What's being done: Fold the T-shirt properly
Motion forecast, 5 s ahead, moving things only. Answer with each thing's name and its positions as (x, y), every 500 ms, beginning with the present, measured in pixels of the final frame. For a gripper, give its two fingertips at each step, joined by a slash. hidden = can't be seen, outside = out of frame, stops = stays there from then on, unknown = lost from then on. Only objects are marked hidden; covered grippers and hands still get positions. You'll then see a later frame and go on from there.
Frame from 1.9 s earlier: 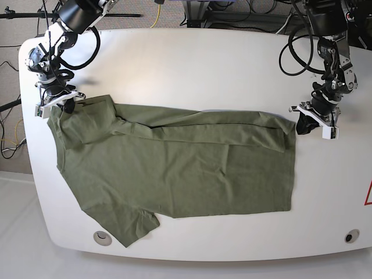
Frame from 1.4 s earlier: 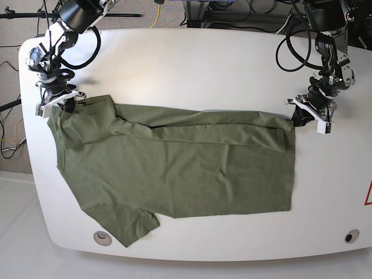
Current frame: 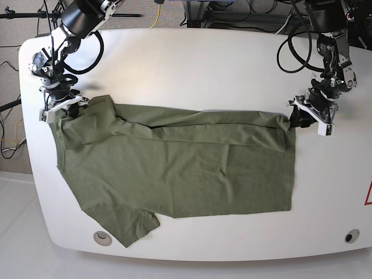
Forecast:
robot's left gripper: (302, 131)/(294, 130) (301, 130)/(293, 130) (303, 133)/(288, 132) (300, 132)/(287, 131) (299, 131)/(288, 131) (294, 130)/(294, 130) (296, 131)/(295, 131) (298, 127)/(295, 127) (300, 106)/(300, 106) (310, 93)/(310, 93) (319, 111)/(318, 111)
robot's right gripper: (75, 118)/(75, 118) (74, 116)/(74, 116) (75, 116)/(75, 116) (75, 116)/(75, 116) (75, 116)/(75, 116) (75, 117)/(75, 117) (75, 118)/(74, 118) (74, 117)/(73, 116) (69, 107)/(68, 107) (75, 90)/(74, 90) (78, 98)/(78, 98)

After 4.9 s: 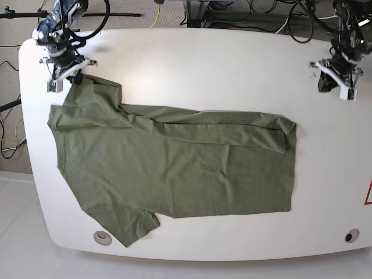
robot's left gripper: (322, 100)/(321, 100) (315, 110)/(314, 110) (320, 115)/(319, 115) (322, 126)/(321, 126) (325, 131)/(324, 131) (327, 137)/(326, 137) (325, 133)/(324, 133) stops
robot's right gripper: (79, 89)/(78, 89) (79, 105)/(79, 104) (80, 113)/(79, 113) (92, 126)/(91, 126) (89, 128)/(89, 128) (91, 135)/(91, 135) (105, 151)/(105, 151) (105, 150)/(105, 150) (103, 150)/(102, 150) (104, 152)/(94, 152) (93, 152)/(77, 152)

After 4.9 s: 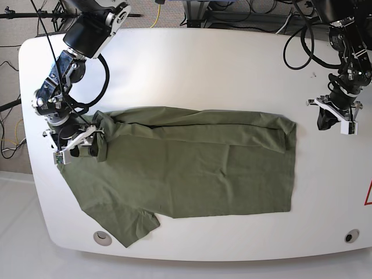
robot's left gripper: (324, 133)/(323, 133) (336, 137)/(323, 136) (336, 136)/(321, 135) (323, 127)/(305, 126) (321, 132)/(304, 130) (325, 123)/(309, 122) (320, 120)/(304, 120) (316, 127)/(300, 127) (304, 128)/(297, 128) (303, 129)/(299, 129) (296, 129)/(295, 129)
robot's right gripper: (95, 154)/(79, 154) (92, 151)/(71, 151) (91, 130)/(67, 133) (75, 118)/(59, 117) (75, 116)/(70, 115) (75, 118)/(74, 118) (76, 121)/(75, 121) stops

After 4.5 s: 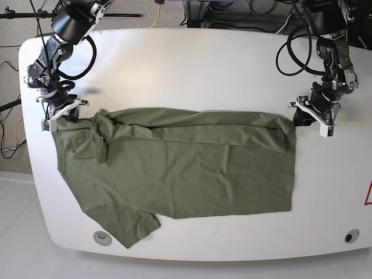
robot's left gripper: (303, 129)/(299, 129) (296, 129)/(295, 129) (292, 130)/(291, 130) (297, 130)/(296, 130) (300, 132)/(299, 132) (302, 131)/(301, 131) (305, 119)/(304, 119) (303, 116)/(302, 116) (295, 121)/(294, 121) (304, 131)/(303, 130) (316, 135)/(315, 135)
robot's right gripper: (75, 121)/(74, 121) (76, 123)/(75, 123) (76, 124)/(76, 123) (76, 124)/(75, 124) (76, 129)/(75, 129) (76, 127)/(76, 127) (76, 124)/(76, 124) (77, 126)/(77, 126) (79, 127)/(78, 127) (82, 121)/(82, 121) (73, 119)/(73, 119)

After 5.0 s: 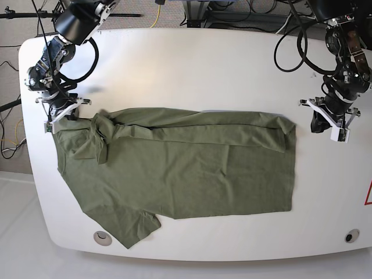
robot's left gripper: (316, 135)/(315, 135) (318, 134)/(316, 134) (324, 135)/(310, 133) (324, 134)/(310, 132) (324, 134)/(310, 132) (316, 136)/(302, 133) (306, 139)/(293, 138) (305, 137)/(292, 136) (294, 136)/(281, 134) (294, 136)/(282, 134) (283, 134)/(271, 132)
robot's right gripper: (73, 119)/(73, 119) (68, 120)/(48, 118) (70, 126)/(50, 122) (67, 131)/(57, 128) (63, 128)/(62, 128) (64, 128)/(63, 128) (70, 131)/(70, 131) stops

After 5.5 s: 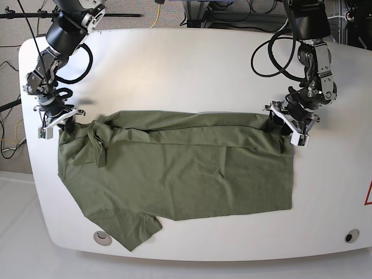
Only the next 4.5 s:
olive green T-shirt: (170, 169) (170, 169) (171, 169) (175, 159) (185, 144) (191, 134) (191, 130) (189, 128) (185, 126) (183, 126)
robot's left gripper: (283, 135)/(270, 133) (278, 133)/(276, 132) (280, 129)/(279, 128) (287, 113)/(286, 113) (298, 97)/(297, 96) (302, 87)/(301, 87) (305, 87)/(304, 86) stops
robot's right gripper: (72, 129)/(71, 129) (72, 129)/(71, 129) (72, 126)/(71, 126) (75, 107)/(75, 107) (79, 93)/(78, 93) (80, 81)/(79, 81) (85, 70)/(84, 70) (88, 60)/(87, 60) (77, 53)/(76, 53) (75, 59)/(74, 59)

